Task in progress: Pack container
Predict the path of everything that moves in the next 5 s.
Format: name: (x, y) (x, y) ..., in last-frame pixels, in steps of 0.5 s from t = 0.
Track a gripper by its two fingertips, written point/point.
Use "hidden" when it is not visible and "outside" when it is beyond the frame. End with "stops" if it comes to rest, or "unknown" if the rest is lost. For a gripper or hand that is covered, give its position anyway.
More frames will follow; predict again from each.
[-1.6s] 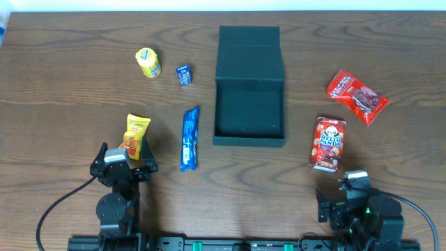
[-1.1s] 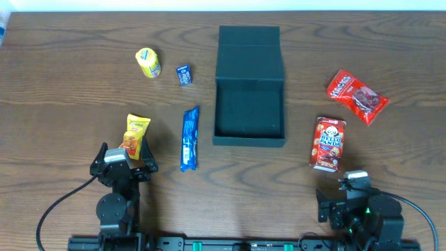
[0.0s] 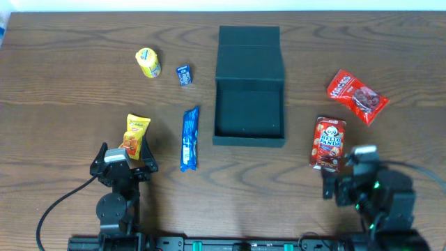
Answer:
red Hacks candy bag: (358, 97) (358, 97) (358, 97) (358, 97) (358, 97) (358, 97) (357, 97) (356, 97) (360, 93) (358, 81) (289, 85)
right gripper: (323, 169)/(367, 169) (345, 133)/(380, 123) (367, 98)/(394, 78) (371, 91)/(390, 70) (355, 98)/(373, 77) (349, 104)/(365, 84) (350, 102)/(362, 88) (352, 100)/(360, 91) (357, 94)/(363, 88) (354, 84)/(362, 80) (285, 86)/(293, 85)

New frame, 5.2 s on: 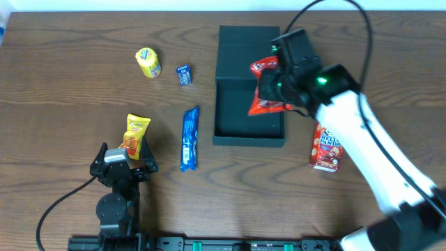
red Hacks candy bag: (269, 86) (259, 98) (262, 102) stops
right gripper: (264, 86)/(272, 85) (255, 94)/(263, 93) (258, 97)/(265, 97) (258, 100)/(269, 99) (250, 100)/(276, 100) (263, 95)/(298, 101) (285, 108)/(319, 116) (308, 122)/(341, 131) (313, 129)/(345, 136) (310, 134)/(341, 139) (313, 138)/(338, 142)

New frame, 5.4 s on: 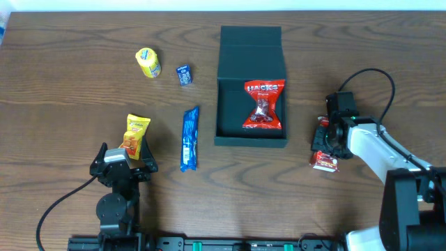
red Hello Panda pack: (328, 144) (330, 142) (329, 135) (278, 121) (238, 109) (233, 111) (231, 111) stops
right gripper: (318, 139)/(334, 142) (321, 138)/(338, 141) (319, 134)/(337, 137) (268, 122)/(287, 122) (229, 109)/(247, 109) (224, 109)/(241, 110) (222, 109)/(242, 110) (217, 105)/(246, 107) (252, 111)/(292, 111) (299, 146)/(342, 139) (312, 154)/(356, 149)

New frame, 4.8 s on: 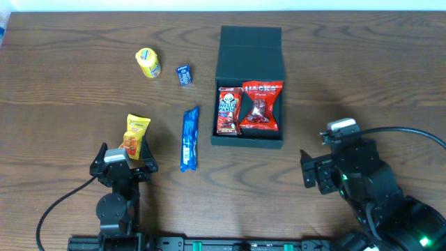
left gripper: (105, 143)/(144, 137) (105, 143)/(144, 137) (105, 143)/(144, 137) (105, 143)/(144, 137) (105, 143)/(144, 137) (108, 144)/(147, 137) (120, 143)/(160, 136) (150, 140)/(187, 139) (166, 136)/(199, 137) (171, 131)/(202, 132) (174, 129)/(204, 129)
right gripper: (302, 151)/(346, 144) (328, 159)/(372, 158) (342, 167)/(387, 172) stops

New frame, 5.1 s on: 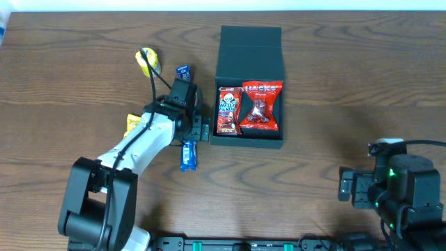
long blue snack bar: (190, 139) (190, 139) (190, 139) (189, 139) (189, 139) (188, 139) (186, 138) (184, 138) (212, 116) (247, 103) (247, 105)
left gripper: (175, 128)/(204, 129) (174, 131)/(202, 132) (177, 131)/(199, 132) (183, 131)/(194, 132) (184, 131)/(194, 132) (184, 131)/(194, 132) (181, 131)/(192, 132) (179, 132)/(190, 133) (207, 112)/(218, 114) (242, 98)/(253, 99) (243, 99)/(254, 101)

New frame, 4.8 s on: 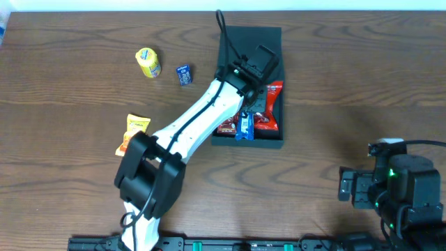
left gripper: (244, 100)/(254, 101) (242, 99)/(252, 100) (242, 100)/(252, 100) (239, 104)/(254, 105) (233, 94)/(262, 95) (237, 90)/(255, 91) (240, 92)/(251, 94) (244, 95)/(249, 96) (233, 85)/(240, 87) (211, 88)/(228, 92) (188, 91)/(216, 98)

